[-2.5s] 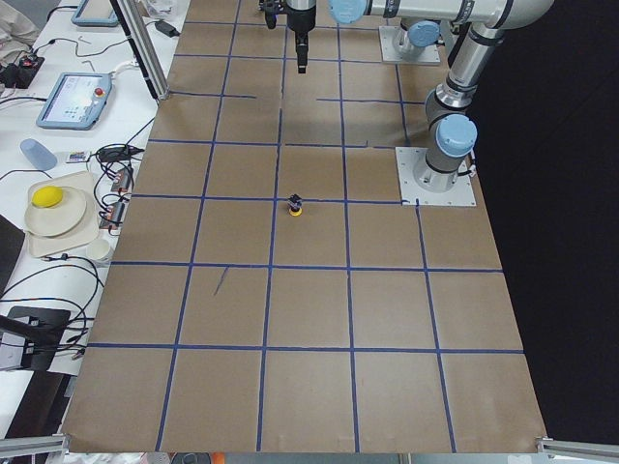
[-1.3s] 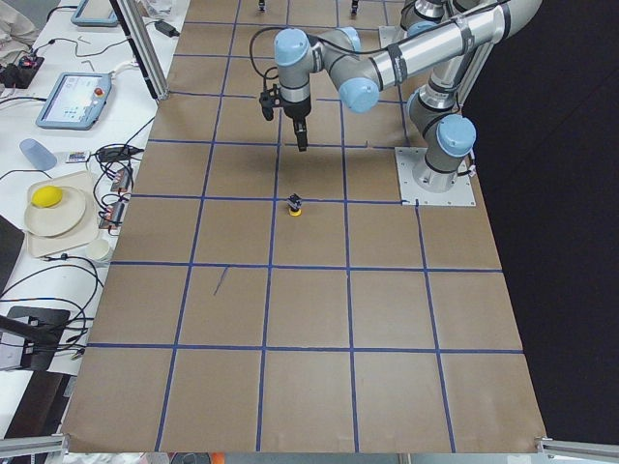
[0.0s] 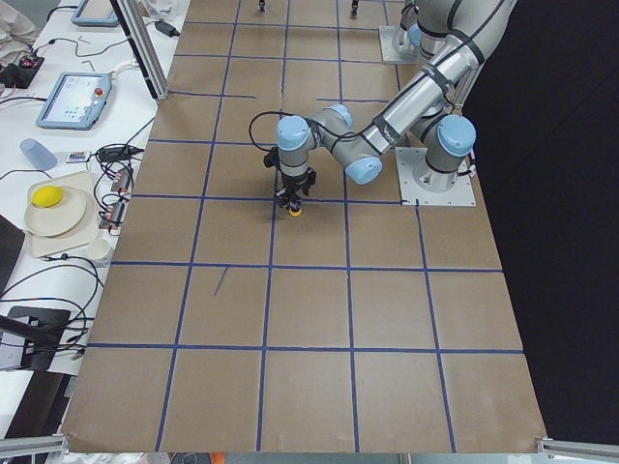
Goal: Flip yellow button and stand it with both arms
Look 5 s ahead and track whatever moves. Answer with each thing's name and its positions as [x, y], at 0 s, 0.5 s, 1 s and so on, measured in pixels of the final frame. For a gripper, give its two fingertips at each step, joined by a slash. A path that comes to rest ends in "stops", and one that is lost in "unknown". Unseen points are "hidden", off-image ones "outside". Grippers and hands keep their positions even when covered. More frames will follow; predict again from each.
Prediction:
yellow push button with black body: [295, 205] hidden hidden hidden hidden [291, 25] [293, 18] [295, 10] [296, 4] stops
robot's left gripper: [288, 208]/[306, 194] [293, 206]/[302, 200] [281, 187]/[288, 182] [267, 129]/[275, 125] [277, 81]/[285, 77] [289, 36]/[297, 33] [293, 18]/[302, 14] [294, 15]/[302, 11] stops
robot's right gripper: outside outside outside outside outside outside outside outside stops

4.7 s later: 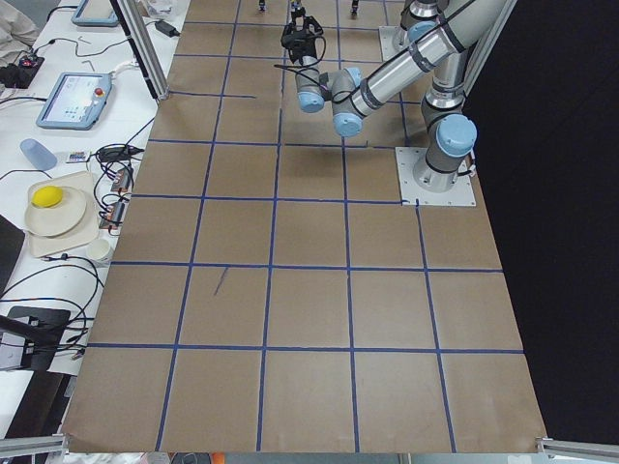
robot's left gripper: [293, 12]/[302, 9] [293, 13]/[302, 9] [293, 12]/[302, 9] [288, 17]/[308, 8] [288, 20]/[311, 8] [285, 25]/[304, 6] [287, 42]/[297, 17] [298, 68]/[301, 48] [305, 82]/[305, 64] stops
robot's right gripper: outside/[299, 2] outside/[299, 1] outside/[298, 1] outside outside outside outside outside outside outside outside

